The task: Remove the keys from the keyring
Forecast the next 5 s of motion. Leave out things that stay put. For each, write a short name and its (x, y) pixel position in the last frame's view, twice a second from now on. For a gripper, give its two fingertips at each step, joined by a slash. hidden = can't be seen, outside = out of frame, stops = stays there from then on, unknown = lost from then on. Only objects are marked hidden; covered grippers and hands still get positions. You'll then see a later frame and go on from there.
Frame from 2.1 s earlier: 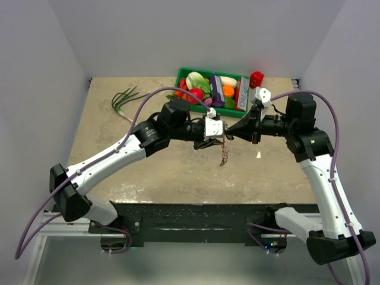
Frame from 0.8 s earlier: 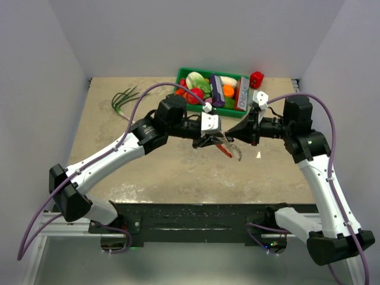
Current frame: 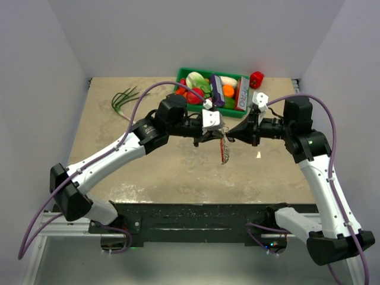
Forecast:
robot's right gripper: (228, 133)/(228, 133) (227, 136)/(227, 136) (227, 136)/(227, 136) (227, 132)/(227, 132) (228, 129)/(228, 129) (228, 129)/(228, 129) (228, 130)/(228, 130) (228, 130)/(228, 130) (225, 133)/(226, 133) (218, 143)/(218, 137) (226, 139)/(227, 135)

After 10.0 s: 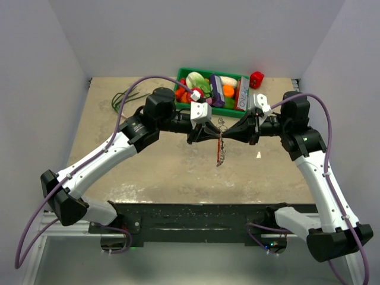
robot's right gripper: (222, 134)/(222, 134) (222, 134)/(222, 134) (223, 136)/(223, 130) (231, 136)/(230, 131) (226, 146)/(225, 140) (224, 145)/(222, 138) (224, 146)/(222, 138) (223, 145)/(221, 139) (221, 144)/(219, 139) (220, 142)/(219, 140) (221, 141)/(221, 141)

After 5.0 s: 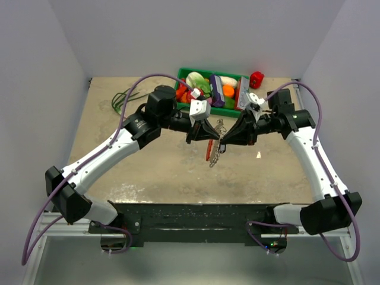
metal keyring holder with red handle: (214, 144) (219, 139) (221, 136) (222, 137) (225, 142) (224, 147) (224, 145) (226, 134) (229, 130) (229, 136) (231, 140)
key with black tag: (223, 147) (226, 139) (228, 132) (232, 131) (234, 135) (233, 139) (231, 139) (232, 132) (234, 128) (236, 132) (238, 136)
robot's left gripper: (219, 137)/(219, 137) (220, 132)/(220, 132) (221, 129)/(221, 129) (224, 130)/(224, 130) (226, 139)/(226, 139) (225, 144)/(225, 144) (221, 145)/(221, 145) (219, 160)/(219, 160) (217, 152)/(217, 153) (218, 122)/(218, 137) (227, 125)/(226, 140)
robot's right gripper: (221, 141)/(220, 140) (224, 134)/(224, 133) (226, 126)/(226, 126) (230, 124)/(230, 124) (233, 131)/(233, 130) (231, 134)/(231, 134) (228, 133)/(228, 133) (229, 126)/(229, 125) (231, 123)/(231, 123) (233, 129)/(233, 128) (235, 134)/(235, 134)

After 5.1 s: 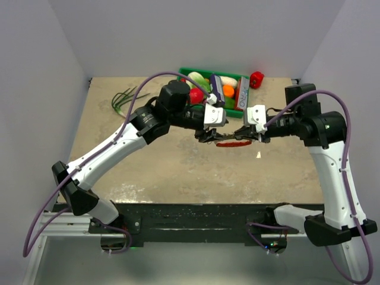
metal keyring holder with red handle: (232, 140) (226, 144) (222, 148) (221, 152) (218, 156) (218, 156) (218, 153) (219, 151) (220, 149) (221, 147) (222, 145)
key with black tag: (238, 137) (235, 139) (231, 144) (230, 147) (230, 148) (231, 149) (230, 148) (229, 147) (229, 148) (229, 146) (231, 143)
robot's left gripper: (228, 123)/(227, 138) (229, 125)/(227, 136) (222, 132)/(220, 141) (225, 140)/(222, 148) (225, 146)/(223, 150) (225, 147)/(225, 147) (224, 145)/(224, 145) (222, 142)/(222, 142) (223, 142)/(223, 142) (222, 139)/(222, 139) (225, 135)/(225, 135)
robot's right gripper: (235, 133)/(235, 133) (229, 138)/(229, 138) (226, 142)/(226, 141) (226, 145)/(226, 144) (226, 146)/(226, 145) (226, 146)/(226, 146) (229, 145)/(229, 145) (225, 139)/(225, 138) (228, 140)/(228, 140) (228, 137)/(229, 137) (233, 132)/(233, 131)

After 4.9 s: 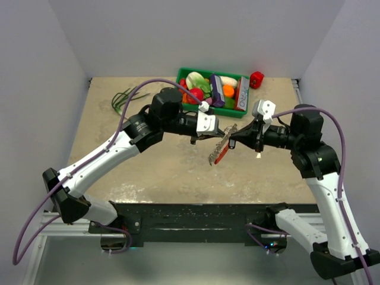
metal keyring holder with red handle: (222, 145) (222, 145) (222, 144) (220, 143) (226, 143) (228, 139) (229, 140) (235, 145) (235, 144) (232, 144) (231, 142)
key with black tag: (232, 143) (231, 142) (230, 142) (229, 142) (235, 138) (238, 134) (240, 134) stops
robot's left gripper: (225, 136)/(225, 136) (225, 135)/(225, 135) (224, 136)/(224, 136) (223, 137)/(223, 137) (223, 150)/(223, 150) (224, 144)/(223, 148) (229, 140)/(228, 149) (231, 136)/(231, 146) (234, 132)/(235, 143) (233, 130)/(234, 138) (234, 132)/(235, 136)
robot's right gripper: (232, 134)/(232, 133) (232, 131)/(233, 131) (232, 132)/(232, 131) (230, 132)/(230, 132) (233, 129)/(233, 129) (235, 127)/(235, 127) (236, 125)/(236, 125) stops

